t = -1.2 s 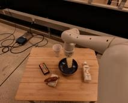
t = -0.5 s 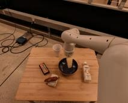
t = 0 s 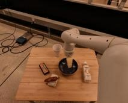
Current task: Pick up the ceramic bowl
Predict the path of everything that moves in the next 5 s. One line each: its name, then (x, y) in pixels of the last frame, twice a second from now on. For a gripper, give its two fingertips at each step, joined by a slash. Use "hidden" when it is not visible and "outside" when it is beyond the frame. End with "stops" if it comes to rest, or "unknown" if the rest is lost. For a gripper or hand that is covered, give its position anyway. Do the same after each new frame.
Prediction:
robot's right gripper: (68, 68)/(64, 58) (68, 68)/(64, 58) (68, 68)/(64, 58) (68, 68)/(64, 58) (68, 69)/(64, 58) (70, 71)/(69, 60) (72, 71)/(74, 61) (73, 69)/(78, 61) (73, 69)/(80, 62) (73, 69)/(81, 62) (73, 68)/(83, 62)

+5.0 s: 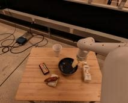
dark ceramic bowl: (68, 67) (68, 67) (68, 67) (68, 67) (68, 67) (68, 67) (66, 67) (64, 67) (65, 66) (68, 63) (69, 61)
robot's right gripper: (73, 68)/(83, 62) (73, 68)/(83, 62) (72, 67)/(82, 62) (70, 67)/(81, 63) (67, 68)/(78, 65) (67, 68)/(78, 67) (68, 68)/(75, 67) (71, 69)/(72, 69) (72, 69)/(73, 69) (76, 65)/(77, 65) (77, 64)/(77, 64)

